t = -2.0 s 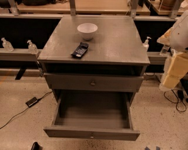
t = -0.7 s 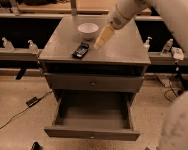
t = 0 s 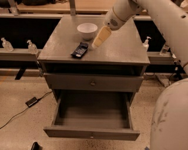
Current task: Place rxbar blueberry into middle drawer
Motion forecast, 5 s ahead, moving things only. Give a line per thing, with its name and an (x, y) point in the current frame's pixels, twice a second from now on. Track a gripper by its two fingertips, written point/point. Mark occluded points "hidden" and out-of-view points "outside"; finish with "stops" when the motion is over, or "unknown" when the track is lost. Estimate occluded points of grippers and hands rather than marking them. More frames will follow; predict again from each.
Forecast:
robot gripper with yellow fingers: (94, 46)/(105, 23) (86, 56)/(96, 34) (79, 61)/(90, 40) (79, 61)/(89, 42) (78, 59)/(86, 44) (77, 58)/(86, 44) (77, 59)/(87, 42) (74, 61)/(84, 40) (72, 59)/(80, 40) (71, 58)/(78, 43) (71, 57)/(75, 45)

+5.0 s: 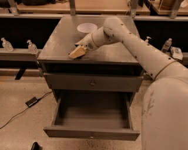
dark blue rxbar snack bar: (77, 51) (77, 51) (77, 51) (76, 51) (74, 53) (75, 55) (76, 57) (88, 80) (99, 103) (108, 118) (107, 113)
robot gripper with yellow fingers: (71, 57)/(75, 45) (70, 56)/(75, 45) (70, 56)/(75, 45) (69, 56)/(73, 45) (67, 57)/(68, 46) (67, 58)/(69, 47) (67, 59)/(70, 47) (81, 81)/(84, 71) (95, 103)/(98, 95) (106, 115)/(108, 111) (105, 110)/(106, 108)

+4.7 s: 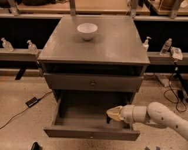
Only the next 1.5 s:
dark blue rxbar snack bar: (109, 117) (106, 112) (105, 109) (104, 108)
robot gripper with yellow fingers: (107, 113)/(108, 111) (105, 109)/(105, 106) (103, 106)/(104, 104) (103, 105)/(103, 103)

